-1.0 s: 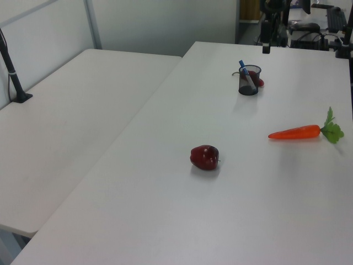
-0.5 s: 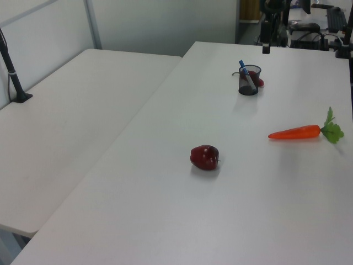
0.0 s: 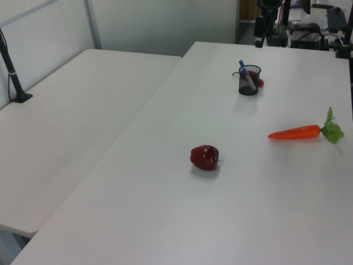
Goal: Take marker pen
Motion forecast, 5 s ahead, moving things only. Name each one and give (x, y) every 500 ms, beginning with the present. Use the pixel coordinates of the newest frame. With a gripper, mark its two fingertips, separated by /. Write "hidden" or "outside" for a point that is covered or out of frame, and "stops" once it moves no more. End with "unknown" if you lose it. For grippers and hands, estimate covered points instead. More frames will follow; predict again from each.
blue and white marker pen: (248, 76) (248, 76) (248, 76) (248, 76) (248, 76) (248, 76) (248, 71) (247, 53) (240, 54) (233, 83) (237, 105)
gripper: (267, 36)/(259, 46) (258, 34)/(246, 43) (252, 42)/(240, 50) (246, 56)/(238, 62) (243, 59)/(239, 63) (242, 60)/(239, 62) (241, 58)/(239, 60) (241, 38)/(238, 39) (235, 34)/(233, 36) (222, 67)/(219, 69) (225, 90)/(223, 92)

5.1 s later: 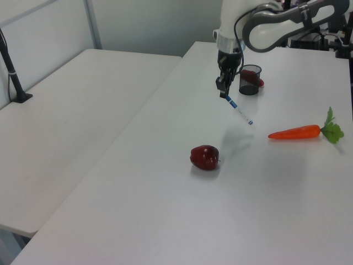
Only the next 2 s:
blue and white marker pen: (239, 110) (226, 122) (224, 125) (223, 127) (222, 128)
gripper: (225, 94)/(223, 96) (225, 97)/(223, 101) (229, 90)/(219, 102) (241, 73)/(232, 86) (267, 47)/(259, 60)

